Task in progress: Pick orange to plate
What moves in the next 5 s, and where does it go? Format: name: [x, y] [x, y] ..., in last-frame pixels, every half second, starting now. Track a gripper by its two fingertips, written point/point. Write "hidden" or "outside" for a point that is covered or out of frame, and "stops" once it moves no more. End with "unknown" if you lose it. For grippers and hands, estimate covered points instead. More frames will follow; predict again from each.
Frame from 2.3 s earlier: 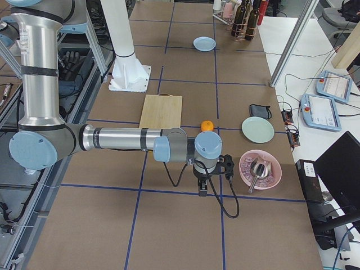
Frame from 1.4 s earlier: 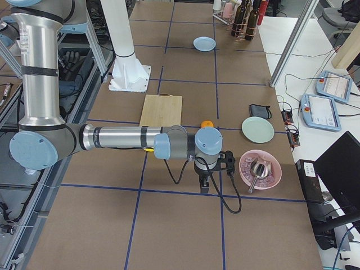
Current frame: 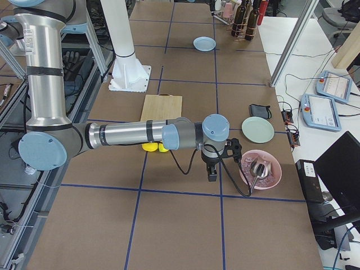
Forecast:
light blue plate: [204, 44] [204, 44] [204, 44] [204, 44] [204, 44] [205, 44] [209, 43] [213, 43] [214, 47] [208, 63] [202, 78]
robot's left gripper: [213, 11]/[212, 15] [209, 23]/[208, 28] [205, 30]/[204, 35] [203, 33]/[202, 39] [202, 36]/[202, 40] [202, 38]/[202, 40] [202, 38]/[202, 38] [207, 34]/[207, 34] [213, 40]/[213, 41] [204, 64]/[204, 64] [200, 71]/[200, 72]
robot's right gripper: [208, 158]/[210, 177] [209, 157]/[211, 176] [209, 157]/[211, 176] [209, 156]/[211, 176] [209, 157]/[211, 176] [209, 156]/[211, 176] [209, 157]/[211, 176] [210, 156]/[212, 175] [211, 154]/[213, 173] [213, 142]/[214, 160] [212, 122]/[212, 138]

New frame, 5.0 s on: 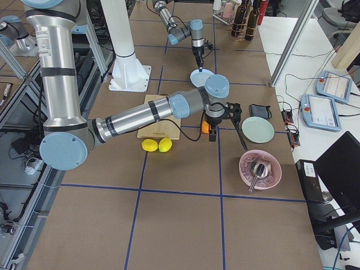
orange: [207, 127] [207, 127] [207, 127] [207, 127] [207, 127] [207, 127] [207, 127] [207, 127] [209, 120] [207, 107] [203, 93]
robot's left gripper: [200, 71]/[200, 72] [200, 71]/[200, 72] [203, 62]/[205, 65] [207, 47]/[209, 52] [209, 41]/[211, 46] [210, 40]/[211, 44] [210, 40]/[211, 44] [210, 40]/[211, 44] [214, 35]/[214, 40] [216, 24]/[214, 30] [215, 15]/[213, 22]
robot's right gripper: [212, 122]/[212, 138] [213, 113]/[212, 129] [213, 107]/[212, 121] [210, 110]/[211, 122] [208, 116]/[209, 127] [205, 119]/[207, 130] [206, 120]/[207, 131] [206, 122]/[208, 132] [208, 118]/[209, 127] [210, 100]/[212, 109] [205, 86]/[206, 95]

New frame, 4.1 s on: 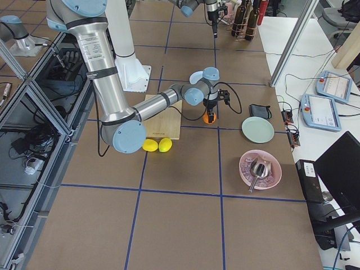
orange: [210, 118] [206, 103] [202, 89] [202, 83] [202, 81] stops
robot's left gripper: [215, 32]/[215, 38] [216, 19]/[213, 25] [215, 14]/[212, 21] [215, 10]/[213, 17] [214, 8]/[213, 15] [214, 4]/[213, 11] [212, 0]/[211, 7] outside outside outside outside
robot's right gripper: [208, 113]/[210, 122] [210, 95]/[211, 104] [202, 83]/[204, 92] [201, 77]/[202, 85] [203, 74]/[205, 81] [202, 75]/[204, 81] [204, 72]/[206, 80] [210, 77]/[213, 87] [218, 92]/[223, 104] [220, 118]/[225, 133] [216, 152]/[221, 170]

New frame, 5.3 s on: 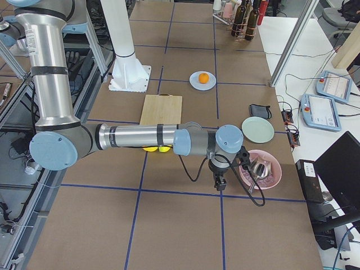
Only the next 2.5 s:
robot's right gripper: [211, 166]/[216, 186] [202, 174]/[205, 194] stops

